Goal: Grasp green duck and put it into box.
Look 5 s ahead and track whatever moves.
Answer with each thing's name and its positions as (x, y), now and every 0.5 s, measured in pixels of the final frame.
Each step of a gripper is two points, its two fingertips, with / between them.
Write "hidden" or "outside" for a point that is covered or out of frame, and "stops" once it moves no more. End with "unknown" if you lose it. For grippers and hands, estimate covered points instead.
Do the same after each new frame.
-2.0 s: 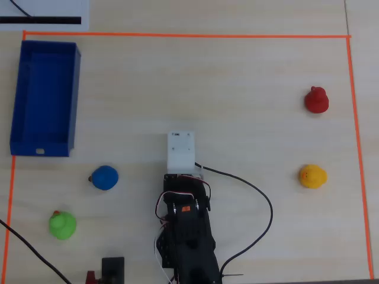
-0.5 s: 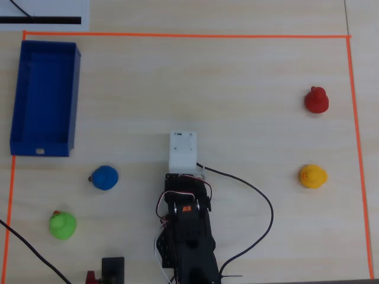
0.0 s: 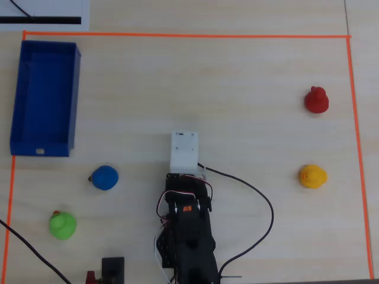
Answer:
gripper: (183, 175)/(182, 175) (182, 175)/(182, 175) (192, 163)/(187, 162) (157, 158)/(142, 158) (112, 187)/(90, 198) (93, 178)/(64, 202) (72, 143)/(43, 167) (57, 157)/(32, 182) (48, 181)/(24, 207) (49, 191)/(25, 216) (69, 197)/(49, 218)

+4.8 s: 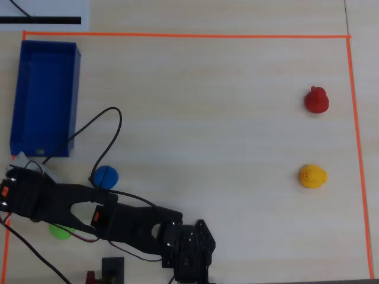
green rubber duck: (62, 225) (67, 225) (71, 226) (72, 227) hidden (48, 210) (43, 170) (39, 131) (50, 100) (53, 91) (52, 92)
gripper: (62, 195)/(42, 216) (77, 200)/(57, 221) (75, 215)/(57, 237) (85, 219)/(78, 228) (73, 212)/(68, 217) (62, 203)/(56, 208) (36, 145)/(28, 148) (36, 115)/(28, 116) (42, 112)/(28, 116) (69, 142)/(69, 142) (128, 144)/(128, 144)

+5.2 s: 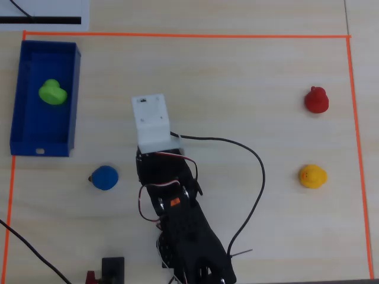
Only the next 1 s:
gripper: (152, 140)/(152, 140) (171, 158)/(171, 158) (190, 174)/(187, 173)

